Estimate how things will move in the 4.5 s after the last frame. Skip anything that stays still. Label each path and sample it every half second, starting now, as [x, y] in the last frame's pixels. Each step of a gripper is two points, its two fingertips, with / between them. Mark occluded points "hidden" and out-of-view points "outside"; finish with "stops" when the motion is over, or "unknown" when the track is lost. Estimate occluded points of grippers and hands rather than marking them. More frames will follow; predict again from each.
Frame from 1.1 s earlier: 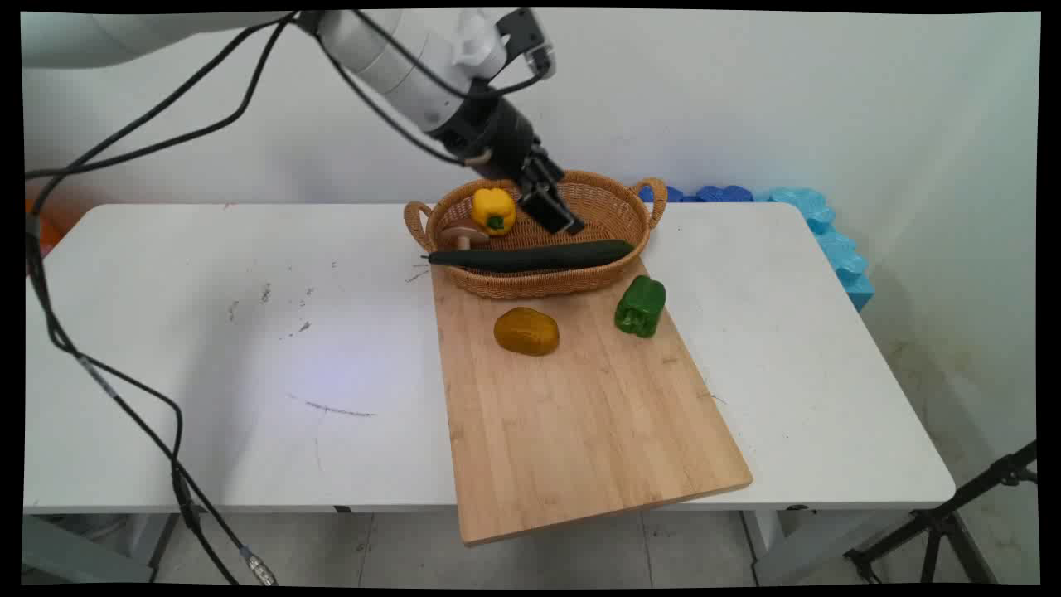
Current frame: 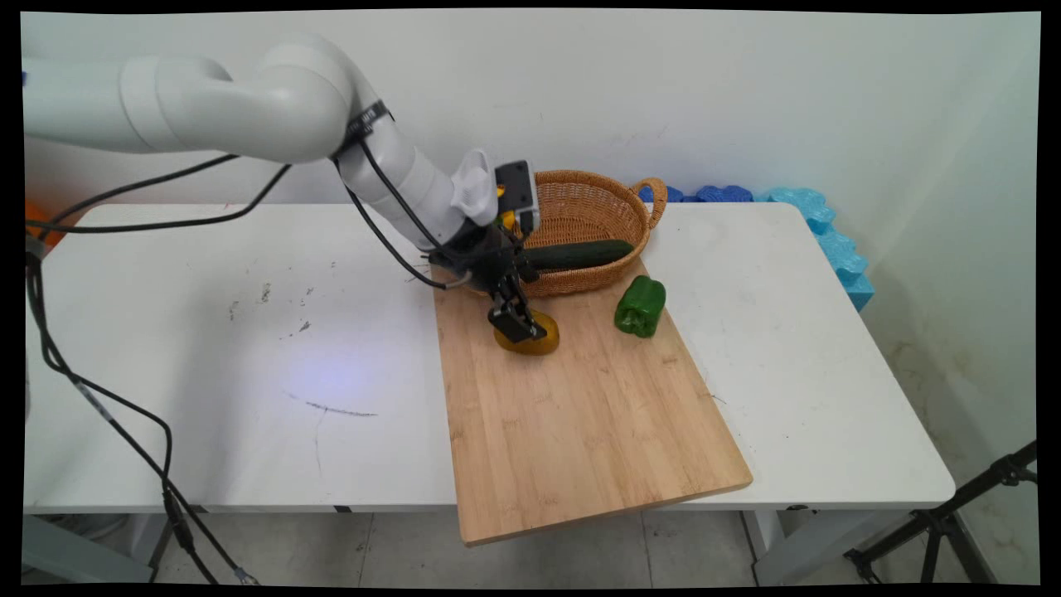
brown potato: [526, 332] [526, 332] [524, 333] [521, 337] [524, 329] [536, 288] [546, 223] [554, 186] [562, 193] [569, 209]
black robot gripper: [532, 340]/[544, 332] [530, 352]/[540, 329] [529, 361]/[538, 327] [530, 357]/[538, 331] [535, 351]/[542, 326] [551, 304]/[556, 282] [568, 233]/[570, 213] [577, 191]/[579, 174] [586, 197]/[583, 180] [592, 211]/[587, 194]

